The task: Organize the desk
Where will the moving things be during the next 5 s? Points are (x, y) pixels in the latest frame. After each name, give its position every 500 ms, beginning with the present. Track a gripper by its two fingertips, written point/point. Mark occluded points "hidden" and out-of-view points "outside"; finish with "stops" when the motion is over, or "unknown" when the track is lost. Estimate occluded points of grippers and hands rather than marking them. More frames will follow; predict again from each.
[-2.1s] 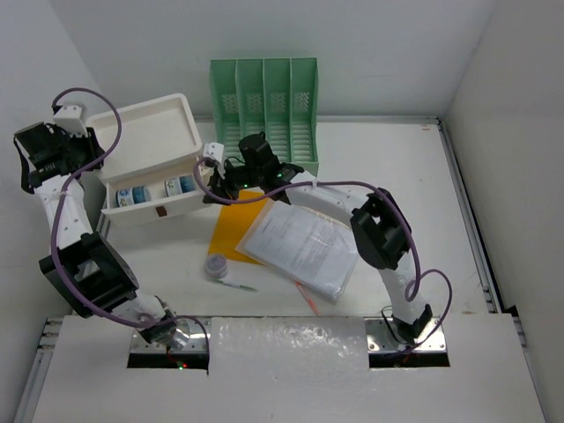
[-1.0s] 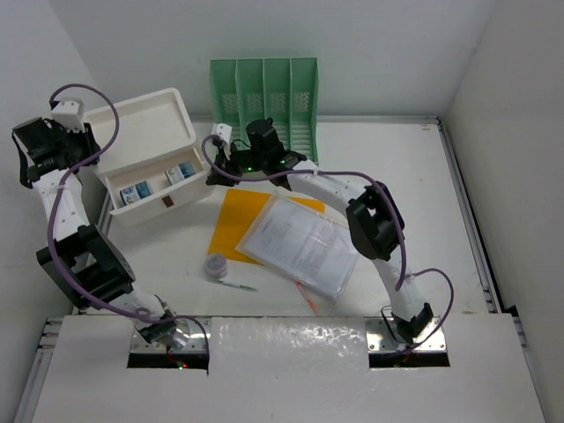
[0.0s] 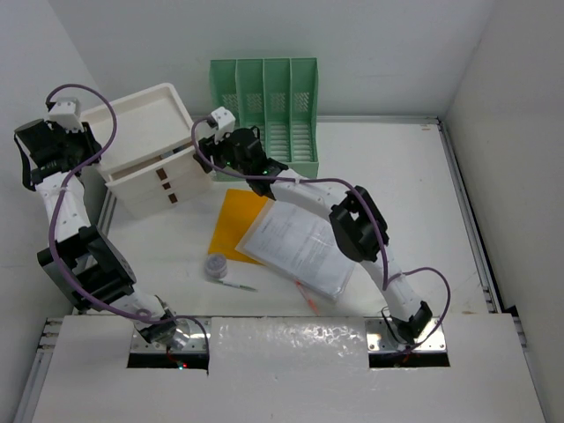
white drawer cabinet: (145, 151) (144, 148) (144, 148) (145, 148) (149, 153) (154, 155) (157, 156) stops
white drawer with brown handle: (162, 185) (162, 180) (162, 180) (162, 180) (168, 185) (171, 188) (174, 189) (175, 191) (180, 198) (182, 208) (182, 210)
white drawer with brown handle: (170, 199) (171, 195) (171, 195) (171, 195) (176, 201) (179, 203) (181, 204) (181, 204) hidden hidden hidden
robot's left gripper: (94, 148)/(101, 148) (93, 149)/(101, 148) (93, 149)/(102, 149) (95, 148)/(104, 149) (104, 149)/(112, 149) (107, 156)/(113, 155) stops
robot's right gripper: (198, 151)/(212, 143) (199, 144)/(212, 140) (187, 145)/(188, 145) (172, 150)/(172, 150) (174, 181)/(185, 171) (174, 192)/(186, 185) (177, 188)/(182, 186) (180, 188)/(180, 188) (191, 211)/(191, 211) (189, 248)/(206, 223) (198, 277)/(213, 249)

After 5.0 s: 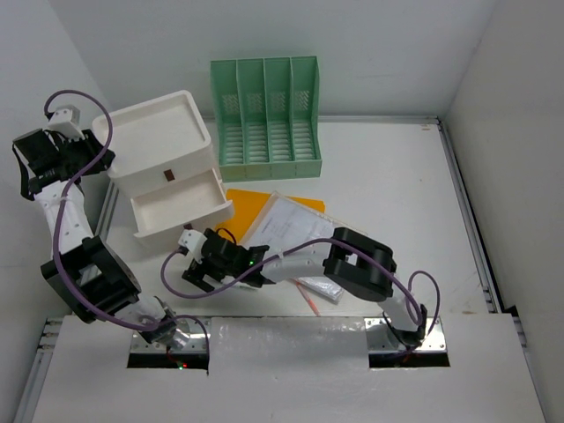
white drawer with brown handle: (182, 210) (182, 210) (182, 210) (182, 210) (182, 210) (182, 210) (182, 210) (182, 210) (179, 204) (175, 196) (173, 190)
green pen: (234, 285) (231, 300) (229, 306) (228, 310) (229, 313) stops
robot's right gripper: (199, 277)/(213, 249) (212, 271)/(224, 250) (212, 278)/(226, 251) (221, 277)/(229, 261) (216, 263)/(222, 244) (191, 188)/(203, 175) (188, 200)/(208, 178) (190, 217)/(206, 197) (203, 231)/(203, 231) (188, 193)/(188, 193) (187, 195)/(190, 192)

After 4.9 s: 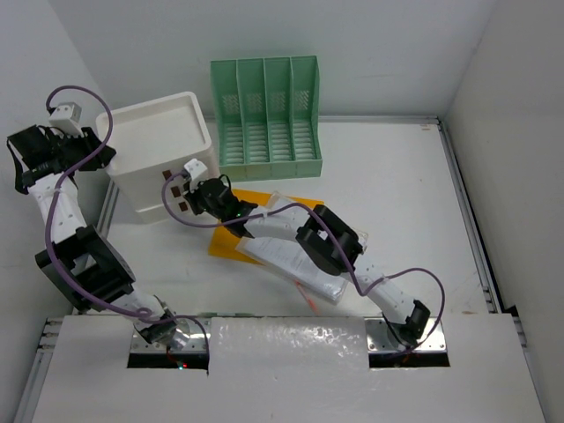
robot's right gripper: (187, 191)/(187, 191) (181, 203)/(195, 196) (183, 204)/(193, 200) (183, 200)/(188, 198) (175, 202)/(188, 198) (184, 198)/(184, 198) (192, 200)/(192, 200) (192, 200)/(198, 197) (180, 208)/(189, 205) (179, 204)/(184, 202) (185, 202)/(185, 202)

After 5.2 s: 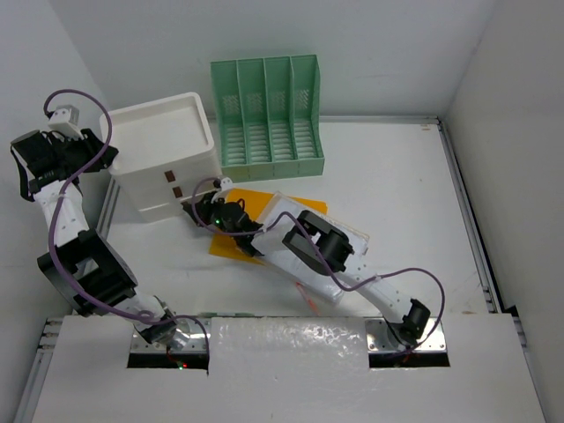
white drawer with brown handle: (182, 204) (188, 216) (192, 226) stops
green pen: (229, 315) (229, 315) (228, 310) (220, 285) (214, 264) hidden hidden hidden hidden hidden hidden
clear document pouch: (303, 248) (316, 254) (327, 259) stops
orange folder: (268, 232) (281, 236) (292, 241) stops
robot's right gripper: (189, 204)/(189, 204) (199, 239)/(199, 239) (200, 268)/(207, 252) (234, 327)/(234, 314) (233, 314)/(233, 300) (217, 258)/(221, 243) (216, 265)/(216, 265) (198, 256)/(198, 256) (194, 219)/(192, 196) (231, 219)/(246, 191) (288, 291)/(298, 279)

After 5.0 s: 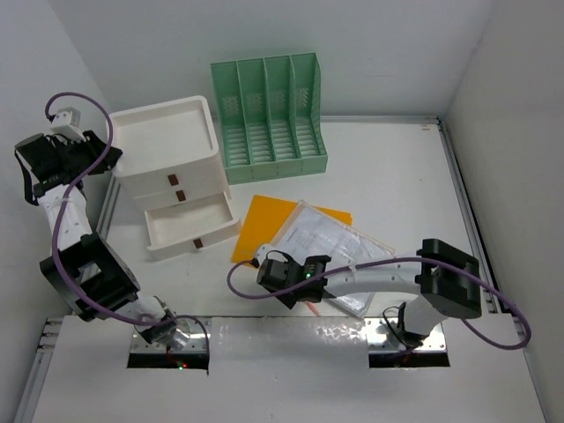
white drawer cabinet: (169, 160) (169, 160) (169, 160) (169, 160) (169, 160) (169, 160) (169, 160) (168, 159) (164, 162) (159, 170) (153, 178)
white drawer with brown handle: (170, 176) (170, 176) (170, 176) (170, 176) (170, 176) (170, 176) (170, 176) (169, 175) (165, 179) (159, 189) (151, 199)
white drawer with brown handle: (179, 194) (179, 194) (179, 194) (179, 194) (179, 194) (179, 194) (179, 194) (178, 193) (174, 197) (168, 207) (161, 216)
white drawer with brown handle: (192, 226) (192, 226) (192, 226) (192, 226) (192, 226) (192, 226) (192, 226) (186, 212) (181, 210) (175, 219) (169, 229)
orange pen: (302, 298) (302, 298) (288, 303) hidden hidden (188, 216) (187, 206) hidden hidden hidden hidden
robot's left gripper: (114, 155)/(120, 154) (114, 155)/(120, 154) (114, 155)/(120, 154) (113, 155)/(119, 154) (113, 155)/(119, 154) (113, 155)/(119, 154) (113, 155)/(119, 154) (114, 155)/(120, 154) (112, 153)/(117, 152) (91, 175)/(95, 173) (92, 177)/(96, 175)
robot's right gripper: (288, 291)/(298, 279) (293, 298)/(301, 290) (279, 301)/(279, 301) (214, 240)/(214, 240) (194, 228)/(186, 208) (204, 226)/(205, 225) (207, 251)/(207, 251) (193, 218)/(193, 218) (193, 205)/(193, 205) (220, 213)/(229, 204) (282, 283)/(290, 269)

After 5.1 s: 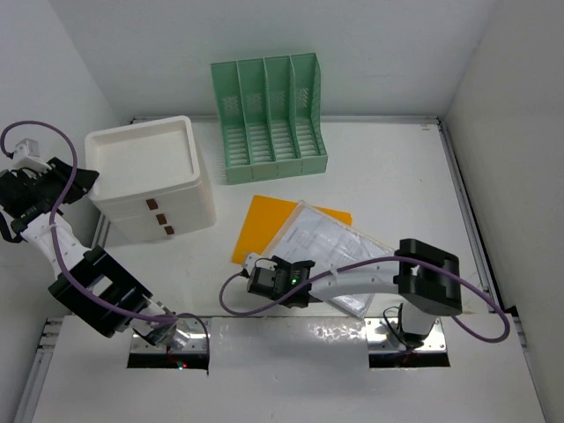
clear document pouch: (327, 259) (329, 253) (323, 244) (290, 194) (283, 226) (285, 226) (286, 224) (288, 204) (292, 162) (297, 99) (293, 71)
robot's left gripper: (92, 178)/(96, 175) (94, 183)/(99, 180) (92, 191)/(110, 183) (130, 137)/(158, 159) (230, 163)/(236, 197) (255, 190)/(254, 216) (250, 214)/(250, 214) (256, 203)/(253, 221) (199, 120)/(222, 144) (132, 110)/(167, 119) (113, 117)/(149, 122)
robot's right gripper: (288, 287)/(296, 273) (316, 277)/(318, 272) (317, 258)/(317, 258) (309, 211)/(309, 211) (299, 220)/(299, 220) (295, 222)/(295, 222) (280, 235)/(287, 214) (284, 226)/(284, 226) (325, 195)/(325, 195) (309, 99)/(309, 99) (289, 79)/(289, 79)

